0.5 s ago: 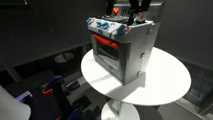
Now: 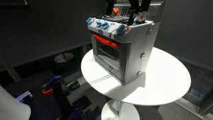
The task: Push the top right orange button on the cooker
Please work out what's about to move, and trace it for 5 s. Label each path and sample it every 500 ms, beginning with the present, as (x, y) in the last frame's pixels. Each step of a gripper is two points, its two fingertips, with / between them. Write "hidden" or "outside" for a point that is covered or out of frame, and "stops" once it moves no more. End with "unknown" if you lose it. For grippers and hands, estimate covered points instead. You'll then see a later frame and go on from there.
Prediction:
black robot gripper: (108, 16)/(129, 25) (116, 12)/(135, 20) (124, 9)/(141, 14) (132, 6)/(148, 10) (139, 8)/(152, 11) (142, 10)/(155, 12) (142, 10)/(155, 12) (142, 12)/(154, 13) (142, 12)/(154, 13) (138, 9)/(152, 9) outside

